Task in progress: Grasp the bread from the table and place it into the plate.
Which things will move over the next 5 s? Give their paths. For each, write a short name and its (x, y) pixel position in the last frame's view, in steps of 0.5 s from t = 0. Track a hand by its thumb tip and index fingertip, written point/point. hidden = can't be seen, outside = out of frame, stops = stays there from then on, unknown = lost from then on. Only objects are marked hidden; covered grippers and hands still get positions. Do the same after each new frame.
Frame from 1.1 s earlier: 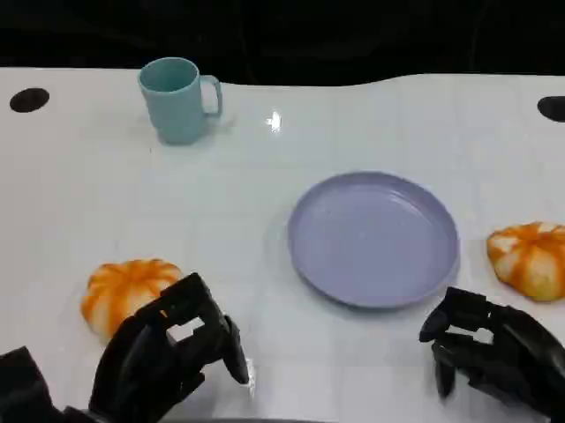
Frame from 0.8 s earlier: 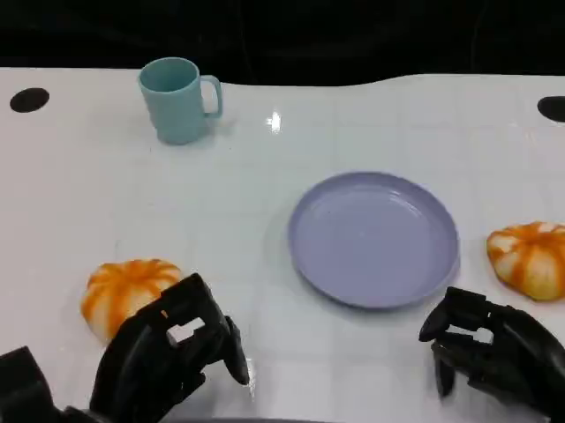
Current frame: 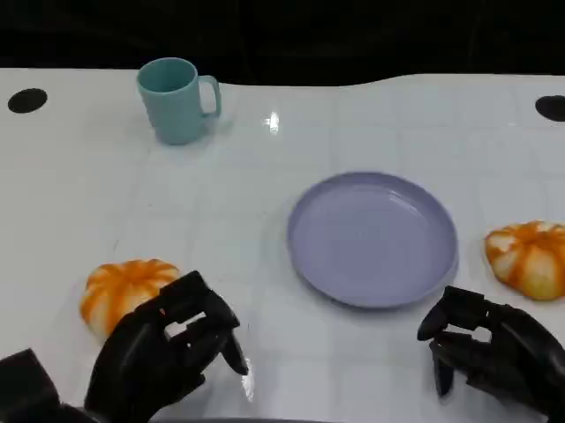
orange striped bread roll: (132, 301) (132, 301) (132, 301) (132, 301) (132, 301) (132, 298) (135, 284) (149, 266) (187, 236) (237, 204) (281, 195)
left robot hand: (245, 372)/(237, 325) (223, 336)/(251, 281) (215, 352)/(233, 261) (164, 366)/(194, 260) (151, 351)/(181, 260) (135, 335)/(169, 265) (143, 320)/(172, 261) (164, 301)/(185, 250) (202, 275)/(220, 223) (249, 247)/(266, 191) (292, 238)/(310, 188)

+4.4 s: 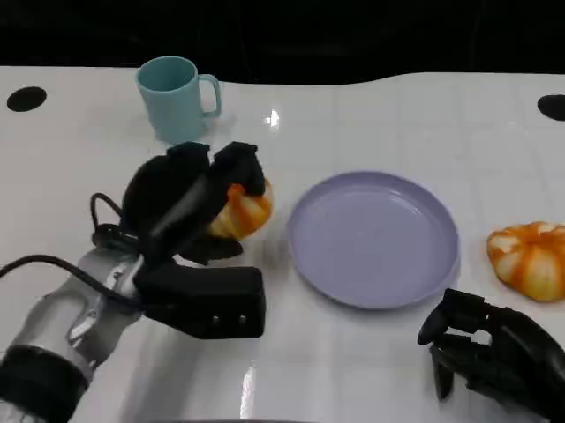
orange striped bread roll: (228, 205) (272, 197) (316, 188) (361, 200) (368, 219) (360, 237) stops
left robot hand: (240, 249)/(258, 192) (283, 240)/(301, 189) (327, 230)/(345, 185) (370, 240)/(391, 200) (375, 248)/(405, 202) (366, 255)/(406, 190) (357, 252)/(399, 176) (347, 251)/(387, 182) (348, 256)/(371, 217) (290, 321)/(294, 280) (269, 370)/(248, 322)

